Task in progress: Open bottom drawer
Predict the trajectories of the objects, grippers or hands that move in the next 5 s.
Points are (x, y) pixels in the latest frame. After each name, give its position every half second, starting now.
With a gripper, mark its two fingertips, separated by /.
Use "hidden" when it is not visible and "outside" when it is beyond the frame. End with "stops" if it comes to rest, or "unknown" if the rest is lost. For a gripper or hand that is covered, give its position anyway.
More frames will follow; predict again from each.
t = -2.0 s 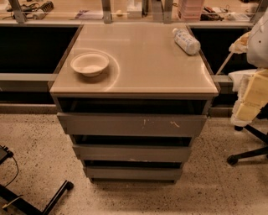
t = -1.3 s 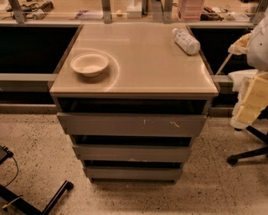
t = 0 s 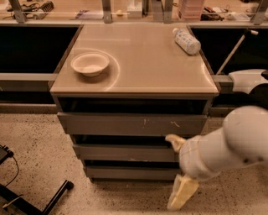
robot gripper: (167, 138)/(170, 208) (160, 168)/(158, 213) (163, 175)/(156, 213) (167, 174)/(155, 213) (175, 166)/(157, 204) (177, 162)/(157, 197) (171, 165)/(152, 199) (159, 167)/(140, 195) (156, 172)/(135, 197) (155, 174)/(133, 197) (157, 170)/(133, 191)

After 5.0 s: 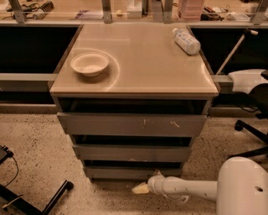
robot gripper: (157, 170)/(133, 191) (158, 169)/(134, 190) (159, 165)/(136, 186) (158, 164)/(135, 184) (154, 165)/(130, 186) (151, 166)/(130, 188) (146, 166)/(126, 193) (148, 165)/(127, 189) (149, 163)/(129, 184) (149, 163)/(132, 179) (146, 165)/(133, 178)

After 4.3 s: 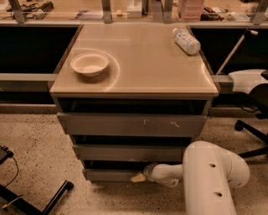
robot gripper: (151, 162)/(131, 180) (147, 164)/(133, 178) (143, 166)/(134, 177) (141, 168)/(136, 176) (142, 168)/(137, 177) (142, 170)/(136, 179) (142, 170)/(136, 179) (142, 172)/(136, 181) (142, 175)/(136, 184) stops

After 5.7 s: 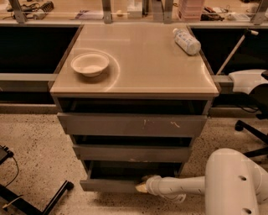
gray drawer: (132, 177) (132, 178) (132, 179) (131, 181) (131, 182) (131, 182) (131, 184) (131, 184) (131, 186) (131, 187) (131, 188)
robot gripper: (142, 178)/(137, 188) (142, 181)/(136, 190) (142, 182)/(136, 191) (142, 185)/(136, 194) (143, 187)/(137, 196) (143, 188)/(137, 198) (142, 192)/(136, 201) (143, 194)/(137, 203) (143, 196)/(137, 205) (144, 199)/(137, 208) (144, 201)/(137, 210)

